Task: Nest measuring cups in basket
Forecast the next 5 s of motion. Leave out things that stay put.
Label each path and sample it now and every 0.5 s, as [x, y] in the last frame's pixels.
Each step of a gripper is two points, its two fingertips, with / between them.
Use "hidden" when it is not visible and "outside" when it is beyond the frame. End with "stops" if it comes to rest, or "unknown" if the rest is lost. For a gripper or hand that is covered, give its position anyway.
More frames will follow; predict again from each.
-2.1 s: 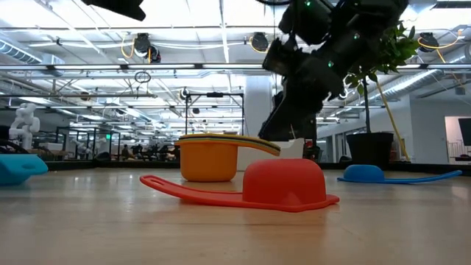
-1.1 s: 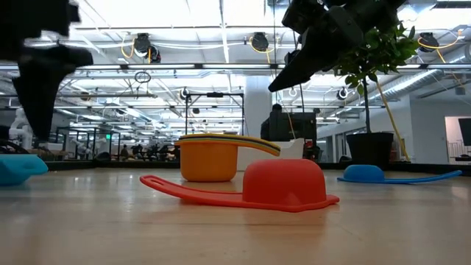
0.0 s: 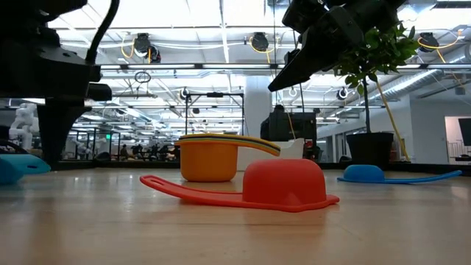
teal measuring cup: [16, 168] [14, 168] [12, 167] [17, 152] [27, 118] [36, 116] [41, 109] [46, 103] [52, 96] [60, 84] [124, 98]
robot's left gripper: [53, 165]/outside [49, 177]/outside [34, 183]/[1, 193] [67, 143]/[45, 149] [89, 108]/[72, 110] [103, 101]/[87, 101] [123, 85]/[107, 79] [130, 77]/[113, 68] [129, 78]/[112, 69] [153, 66]/[140, 59] outside
robot's right gripper: [279, 81]/[272, 89] [279, 81]/[272, 89] [276, 80]/[269, 86] [257, 46]/[250, 51] [209, 36]/[208, 25] [139, 92]/[144, 56] [121, 87]/[120, 40] [119, 77]/[116, 44] [116, 59]/[116, 47] [124, 51]/[124, 51] [165, 61]/[165, 61]

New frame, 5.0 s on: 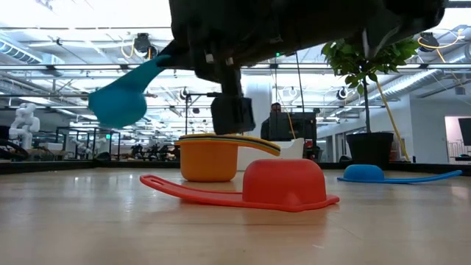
teal measuring cup: [124, 98] [166, 76] [208, 53] [220, 66] [214, 96] [215, 101] [214, 110] [211, 119] [211, 121] [212, 122] [214, 134]
robot's right gripper: [165, 61]/[165, 61] outside [273, 7]/[273, 7] [256, 49]/[256, 49] [254, 78]/[254, 78] [254, 84]/[254, 84] [251, 95]/[251, 95] [250, 101]/[249, 98] [251, 106]/[248, 98] [252, 108]/[249, 100] [260, 106]/[256, 99]

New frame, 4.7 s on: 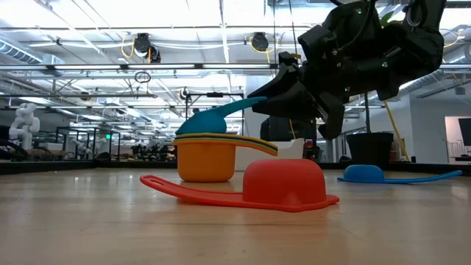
teal measuring cup: [212, 122] [216, 141] stops
robot's left gripper: outside outside outside outside outside outside [167, 94]/[150, 102] [161, 145]/[120, 171] [163, 176]/[131, 198] [166, 189]/[150, 201] [171, 191]/[158, 201]
robot's right gripper: [252, 109]/[249, 101] [270, 103]/[264, 97] [275, 92]/[269, 89] [294, 59]/[287, 62] [350, 25]/[336, 34] [421, 5]/[394, 23] outside/[413, 9] outside/[408, 10] [405, 10]/[381, 20] [356, 30]/[343, 34] [333, 41]/[324, 43]

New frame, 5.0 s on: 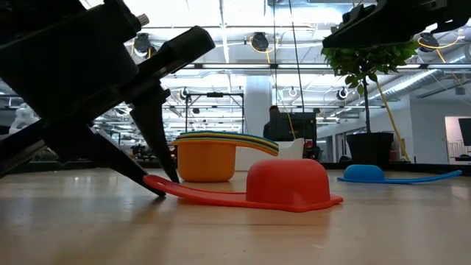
red measuring cup: [267, 188] [268, 188] [273, 187] [282, 170] [283, 106] [284, 57] [282, 68] [279, 74] [291, 49] hidden hidden
robot's left gripper: [171, 191]/[158, 201] [174, 183]/[145, 207] [168, 197]/[148, 213] [213, 140]/[212, 142] [246, 25]/[246, 25] [253, 45]/[253, 44] [243, 45]/[243, 45] [240, 49]/[240, 49] [238, 11]/[242, 10] outside outside
robot's right gripper: [333, 41]/[324, 43] [337, 44]/[328, 48] [338, 46]/[329, 49] [337, 46]/[328, 49] [320, 18]/[315, 22] [290, 21]/[287, 21] [257, 62]/[255, 60] [250, 62]/[250, 62] [268, 30]/[268, 30] outside outside

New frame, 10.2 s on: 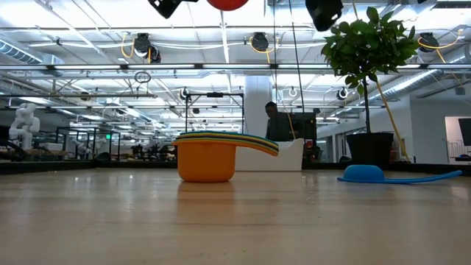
red measuring cup: [228, 1] [232, 1] [234, 1] [236, 4] [232, 14] [229, 24] [221, 57] [212, 89] [209, 113] [212, 126] [213, 133]
robot's left gripper: outside outside outside [212, 2]/outside outside stops
robot's right gripper: outside outside outside outside outside [277, 15]/[277, 15] [256, 74]/[256, 74] [250, 86]/[250, 86] [249, 93]/[249, 95] [251, 100]/[249, 108] [252, 115]/[250, 129]

